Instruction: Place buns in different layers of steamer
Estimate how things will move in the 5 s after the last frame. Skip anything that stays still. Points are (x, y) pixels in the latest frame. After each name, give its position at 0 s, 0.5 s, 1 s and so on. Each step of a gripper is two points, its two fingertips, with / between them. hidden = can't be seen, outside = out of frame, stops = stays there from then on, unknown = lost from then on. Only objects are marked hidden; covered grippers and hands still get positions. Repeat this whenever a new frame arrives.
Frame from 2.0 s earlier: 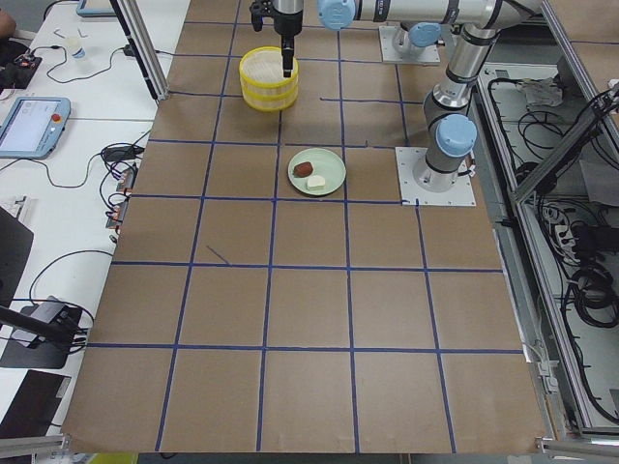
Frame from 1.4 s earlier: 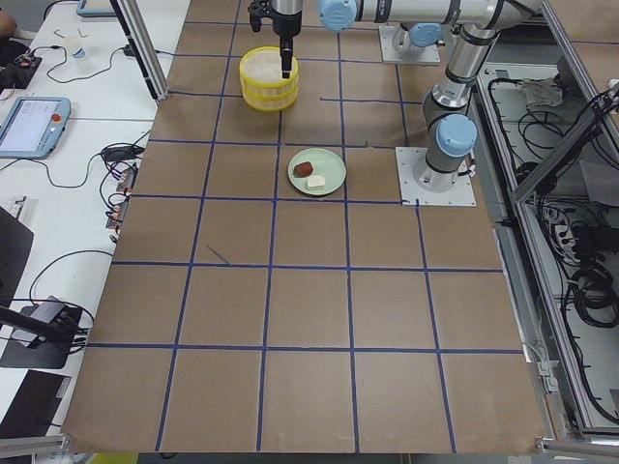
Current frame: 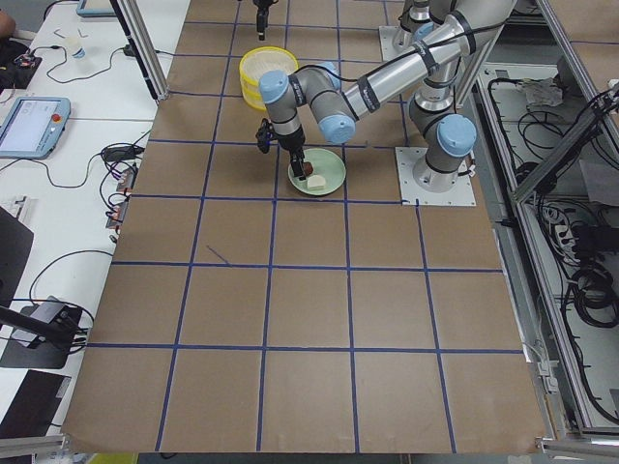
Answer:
white bun: (316, 182) (316, 182) (316, 182) (316, 182) (316, 182) (314, 181) (310, 179) (294, 153) (275, 117) (255, 81) (253, 81)
yellow steamer layer: (269, 72) (269, 72) (269, 72) (268, 70) (262, 57) (261, 39) (265, 12) (267, 3) stops
robot's left gripper: (304, 179)/(302, 159) (309, 190)/(307, 171) (314, 191)/(312, 174) (315, 191)/(314, 174) (317, 191)/(315, 176) (317, 188)/(316, 180) (313, 183)/(313, 182) (298, 153)/(298, 152) (268, 81)/(268, 80) (255, 76)/(255, 75) (258, 82)/(258, 76)
robot's right gripper: (263, 42)/(266, 30) (261, 57)/(264, 46) (265, 61)/(267, 54) (266, 57)/(266, 55) (265, 50)/(265, 49) (264, 25)/(264, 24) outside outside stops

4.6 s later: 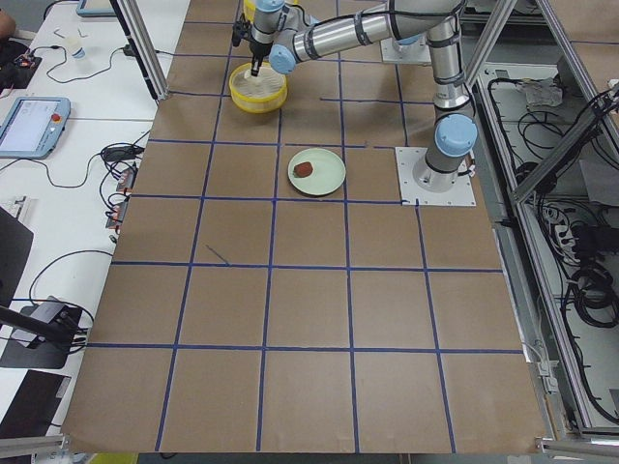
white bun: (252, 75) (253, 82) (254, 88) (254, 90) (254, 90) hidden hidden hidden hidden hidden hidden
brown bun: (303, 169) (303, 169) (303, 169) (303, 169) (303, 169) (303, 169) (303, 169) (297, 158) (290, 143) (282, 127) (272, 100)
yellow steamer layer: (269, 2) (268, 2) (266, 3) (260, 15) (252, 49) (252, 62) (253, 68) (255, 70) stops
robot's left gripper: (255, 77)/(255, 76) (257, 82)/(258, 74) (257, 84)/(261, 66) (263, 111)/(265, 92) (289, 153)/(287, 133) (307, 173)/(302, 153) (309, 177)/(304, 159) (310, 177)/(305, 163) (304, 168)/(304, 166) (283, 122)/(283, 121) (272, 87)/(272, 86)
robot's right gripper: outside outside outside (266, 2)/(267, 1) (265, 33)/(266, 32) (264, 48)/(265, 47) (266, 54)/(267, 53) (266, 57)/(267, 56) (268, 58)/(269, 57) (271, 59)/(272, 58) (271, 60)/(274, 55)

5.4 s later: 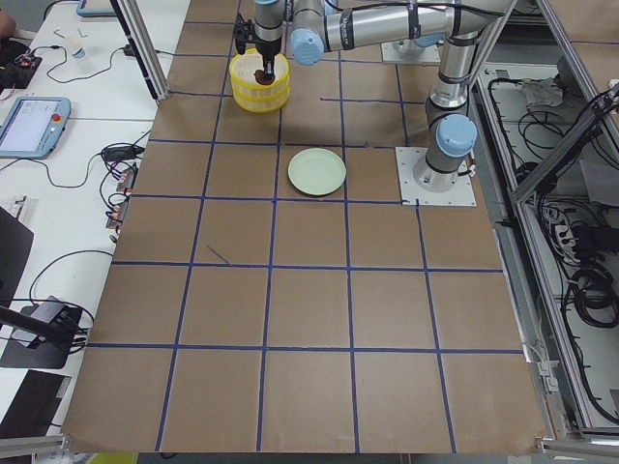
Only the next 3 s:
brown bun: (264, 76) (263, 65) (265, 58) (273, 63) stops
robot's left gripper: (269, 81)/(268, 80) (265, 65)/(265, 63) (267, 65)/(267, 55) (260, 73)/(263, 53) (275, 93)/(277, 71) (300, 93)/(300, 71) (304, 94)/(304, 72)
robot's right gripper: (269, 35)/(274, 22) outside outside outside stops

